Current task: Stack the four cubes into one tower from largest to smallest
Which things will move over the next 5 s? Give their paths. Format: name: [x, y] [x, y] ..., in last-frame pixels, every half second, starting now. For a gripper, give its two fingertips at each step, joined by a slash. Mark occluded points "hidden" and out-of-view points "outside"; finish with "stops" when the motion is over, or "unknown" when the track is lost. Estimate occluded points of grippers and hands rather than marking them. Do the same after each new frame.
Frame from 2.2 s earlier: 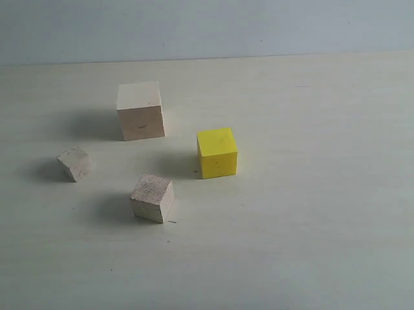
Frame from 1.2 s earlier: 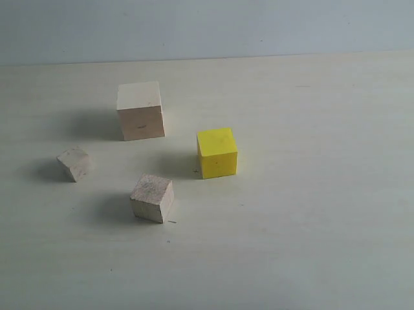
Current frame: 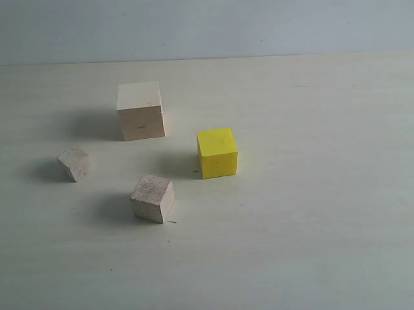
large wooden cube: [140, 111] [140, 111] [140, 111] [140, 111] [140, 111] [140, 111] [147, 122] [157, 127] [166, 131] [174, 135] [174, 135]
robot's left gripper: outside outside/[35, 54] [80, 5]/[101, 8] [92, 62]/[92, 62] [104, 57]/[104, 57] [123, 75]/[124, 75] [138, 104]/[138, 104] [163, 116]/[163, 116] [159, 128]/[159, 128] [152, 124]/[152, 124] [171, 95]/[172, 95]
robot's right gripper: outside outside outside [398, 137]/[399, 137] [398, 121]/[399, 121] [387, 128]/[387, 127] [398, 115]/[398, 115] [403, 115]/[404, 115] [403, 115]/[404, 115] stops

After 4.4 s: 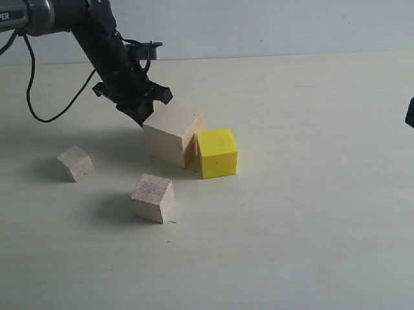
robot's left gripper: [152, 130]/[152, 130] [162, 98]/[163, 98] [203, 103]/[203, 104] [213, 117]/[213, 117] [213, 117]/[214, 117] [206, 115]/[207, 115] [204, 113]/[205, 113] [197, 54]/[198, 54] outside outside outside
robot's right gripper: [403, 115]/[404, 115] [405, 113]/[405, 112] [405, 112]/[406, 112] [402, 117]/[402, 117] [402, 117]/[402, 117] [402, 117]/[402, 117] [402, 117]/[402, 117] [402, 117]/[402, 117] [398, 70]/[398, 69] [313, 77]/[313, 77] [234, 99]/[234, 99]

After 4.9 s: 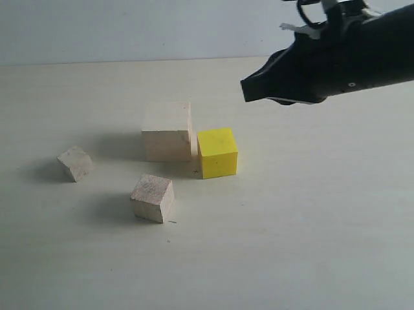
yellow cube: [217, 153] [217, 153] [217, 153] [217, 153] [217, 153] [217, 153] [219, 154] [221, 154] [230, 154] [244, 99] [223, 49]
robot's right gripper: [243, 91]/[243, 91] [209, 122]/[227, 117] [186, 159]/[224, 148] [189, 152]/[231, 134] [192, 142]/[236, 130] [189, 143]/[238, 130] [188, 152]/[240, 139] [190, 163]/[237, 151] [206, 167]/[243, 156] [235, 106]/[274, 86] [205, 53]/[234, 24]

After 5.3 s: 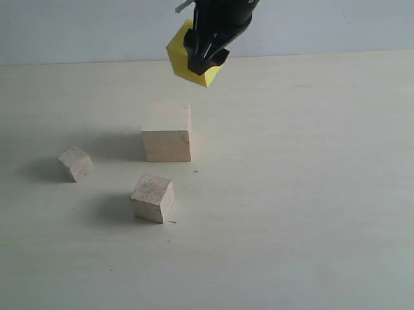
yellow cube: [195, 53] [161, 67] [163, 80] [164, 93] [164, 98] [165, 100] stops
robot's left gripper: outside outside outside outside outside outside outside outside [16, 139]/[32, 142] [83, 155]/[108, 159] [124, 169]/[162, 176]
robot's right gripper: [193, 70]/[211, 37] [167, 84]/[172, 48] [168, 105]/[168, 72] [176, 116]/[173, 84] [172, 114]/[169, 81] [171, 113]/[168, 78] [169, 108]/[167, 73] [172, 54]/[175, 50] outside [271, 34]/[272, 34] [332, 51]/[332, 51]

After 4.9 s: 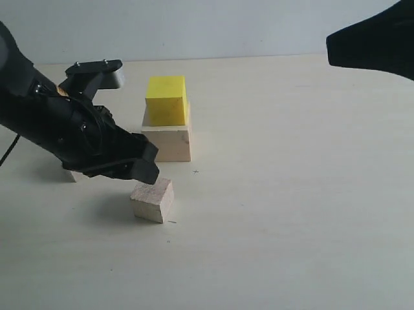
medium wooden cube: [153, 198] [153, 198] [153, 198] [153, 198] [128, 153] [104, 107] [105, 79] [125, 62] [144, 45] [158, 40] [159, 44]
robot's left gripper: [122, 175]/[159, 182] [126, 180]/[171, 189] [131, 190]/[175, 199] [136, 195]/[179, 204] [141, 201]/[172, 207] [104, 156]/[132, 176] [105, 16]/[121, 49] [143, 25]/[147, 58] [154, 31]/[159, 59] [160, 32]/[164, 59] [156, 33]/[164, 58]
robot's right gripper: [326, 50]/[326, 50] [332, 60]/[332, 60] [332, 61]/[332, 60] [332, 61]/[332, 60] [332, 61]/[332, 60] [332, 61]/[332, 60] [334, 80]/[334, 79] [335, 93]/[335, 93] stops

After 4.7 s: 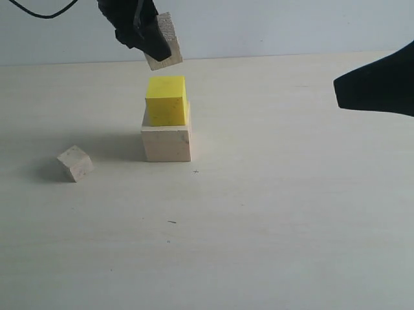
medium wooden cube: [161, 41] [158, 46] [158, 55] [163, 69] [162, 69] [161, 72] stops
robot's left gripper: [160, 33]/[166, 58] [153, 33]/[160, 59] [160, 52]/[164, 77] [165, 59]/[166, 86] [165, 59]/[165, 86] [163, 65]/[162, 92] [162, 65]/[162, 91] [162, 57]/[167, 90] [156, 49]/[161, 84] [154, 45]/[159, 81] [151, 44]/[157, 80]
robot's right gripper: [334, 94]/[334, 94] [334, 94]/[334, 94] [332, 95]/[332, 94] [331, 95]/[332, 94] [331, 95]/[332, 94] [332, 95]/[332, 95] [332, 100]/[332, 99] [332, 100]/[332, 99] [332, 100]/[333, 100] [333, 102]/[333, 102] [333, 106]/[333, 106]

